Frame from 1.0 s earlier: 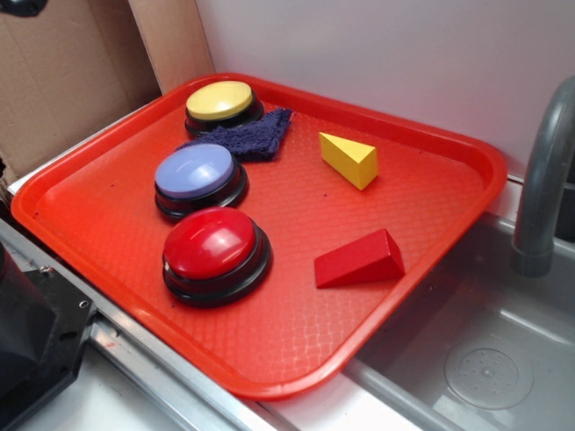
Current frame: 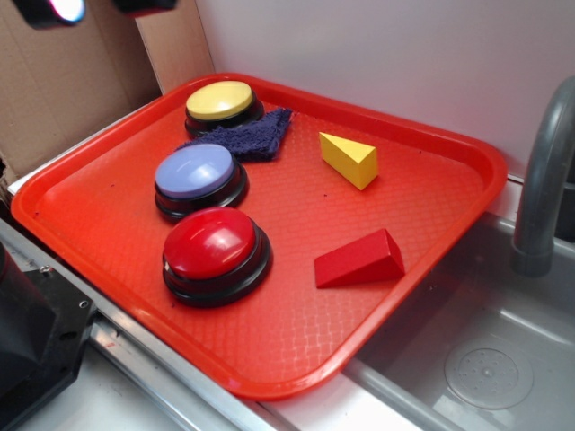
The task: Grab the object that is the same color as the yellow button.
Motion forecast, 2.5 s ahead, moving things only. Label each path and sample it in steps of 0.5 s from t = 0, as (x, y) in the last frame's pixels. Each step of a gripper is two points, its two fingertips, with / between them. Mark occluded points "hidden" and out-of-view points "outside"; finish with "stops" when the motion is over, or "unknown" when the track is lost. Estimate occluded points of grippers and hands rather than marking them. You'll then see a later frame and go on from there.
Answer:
yellow wedge block: (350, 159) (350, 159) (350, 159) (350, 159) (349, 165) (346, 173)
robot's right gripper: (72, 27)/(146, 15) (190, 54)/(268, 20) (266, 110)/(335, 78) (309, 148)/(372, 120) (329, 177)/(387, 153) (337, 196)/(378, 181)

